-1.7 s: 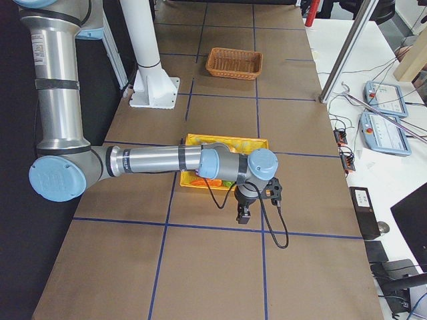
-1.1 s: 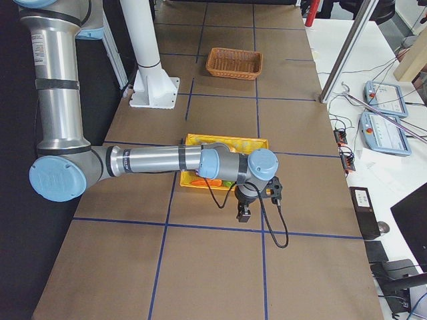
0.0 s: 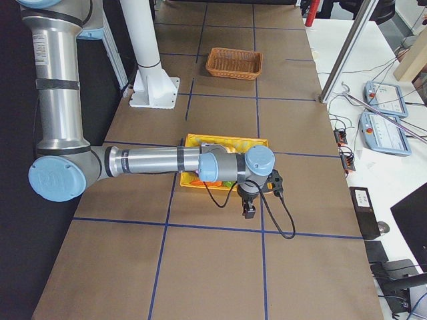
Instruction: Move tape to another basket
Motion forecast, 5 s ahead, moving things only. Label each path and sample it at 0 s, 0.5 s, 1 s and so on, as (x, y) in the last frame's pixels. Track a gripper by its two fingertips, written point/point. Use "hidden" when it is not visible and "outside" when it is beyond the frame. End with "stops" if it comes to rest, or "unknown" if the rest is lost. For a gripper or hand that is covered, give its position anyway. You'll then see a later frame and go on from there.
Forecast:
yellow tape roll: hidden hidden hidden (242, 176) (242, 176) (243, 166) (245, 145) (248, 124) (247, 102) (240, 79) (234, 62)
robot's left gripper: outside outside outside outside outside outside outside outside outside/(248, 1) (250, 18)/(253, 17) (246, 24)/(250, 17)
robot's right gripper: (240, 192)/(245, 213) (239, 187)/(244, 208) (240, 174)/(245, 193) (243, 169)/(249, 186) (244, 171)/(248, 185) (243, 174)/(246, 186) (245, 174)/(246, 177) (248, 138)/(248, 142) (245, 104)/(245, 108) (238, 87)/(238, 91) (226, 68)/(226, 71)

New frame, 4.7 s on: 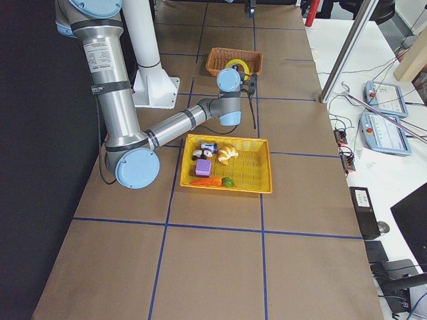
yellow tape roll: (238, 71) (232, 57) (227, 42) (222, 29) (221, 28) (219, 27) (218, 26) (218, 22) (225, 23) (228, 31) (230, 42)
robot's left gripper: (248, 21)/(252, 19) (243, 26)/(247, 15) (229, 27)/(235, 10) (225, 22)/(230, 3) (222, 23)/(228, 4) (221, 23)/(226, 5) (222, 18)/(224, 13) (222, 13)/(222, 12) (228, 10)/(228, 10) (240, 27)/(240, 27) (246, 41)/(246, 41)
robot's right gripper: (235, 81)/(234, 85) (222, 62)/(221, 66) (219, 45)/(218, 49) (218, 38)/(217, 42) (216, 38)/(214, 41) (214, 36)/(213, 40) (215, 35)/(213, 40) (216, 31)/(210, 49) (220, 42)/(214, 59) (237, 59)/(231, 79) (252, 78)/(246, 98)

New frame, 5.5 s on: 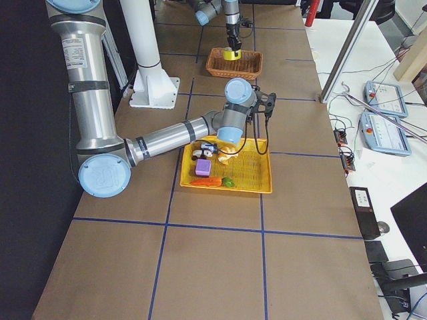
yellow tape roll: (232, 54) (232, 57) (232, 61) stops
robot's left gripper: (236, 56)/(236, 56) (235, 62)/(235, 62) (235, 64)/(236, 65) (237, 55)/(242, 61) (254, 24)/(257, 29) outside outside outside outside stops
robot's right gripper: (257, 98)/(252, 118) (255, 103)/(251, 123) (254, 103)/(249, 123) (254, 104)/(249, 123) (252, 126)/(251, 146) (247, 157)/(250, 178) (235, 188)/(240, 210) stops

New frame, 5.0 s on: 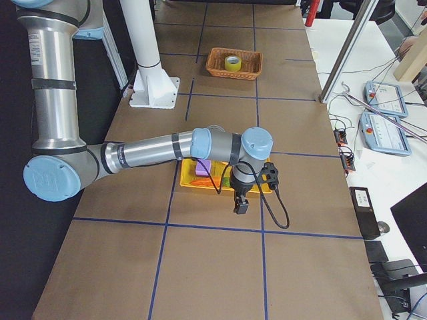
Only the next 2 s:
robot's right gripper: (232, 188)/(237, 211) (232, 189)/(236, 211) (224, 195)/(227, 218) (222, 199)/(225, 222) (223, 199)/(226, 222)

